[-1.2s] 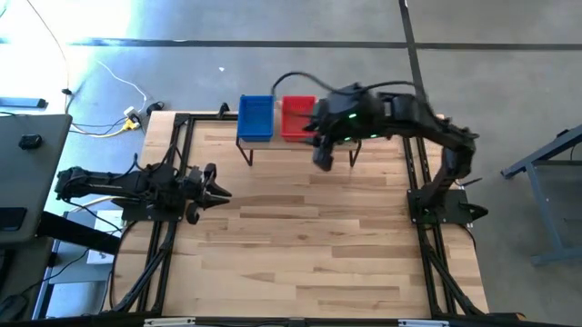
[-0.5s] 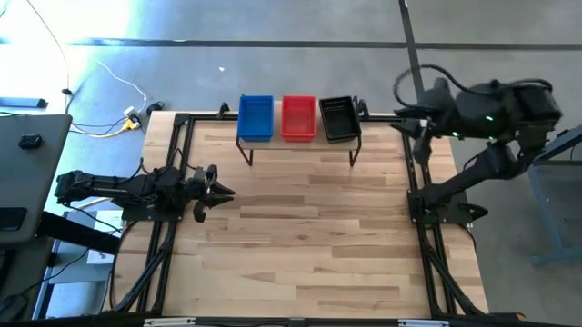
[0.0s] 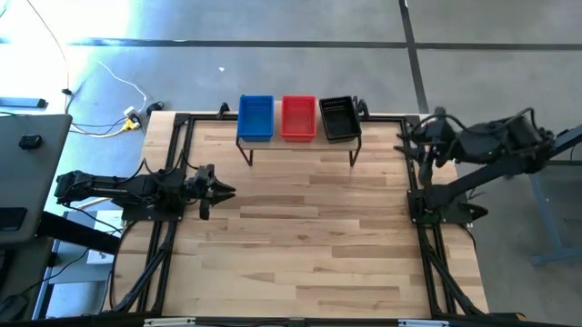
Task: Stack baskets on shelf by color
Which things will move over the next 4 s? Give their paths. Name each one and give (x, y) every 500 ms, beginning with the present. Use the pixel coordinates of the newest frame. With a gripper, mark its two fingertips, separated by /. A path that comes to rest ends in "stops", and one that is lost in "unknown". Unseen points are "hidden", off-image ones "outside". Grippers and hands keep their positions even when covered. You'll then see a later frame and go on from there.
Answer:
robot's right gripper: (394, 146)/(397, 137) (377, 175)/(379, 167) (365, 196)/(365, 189) stops

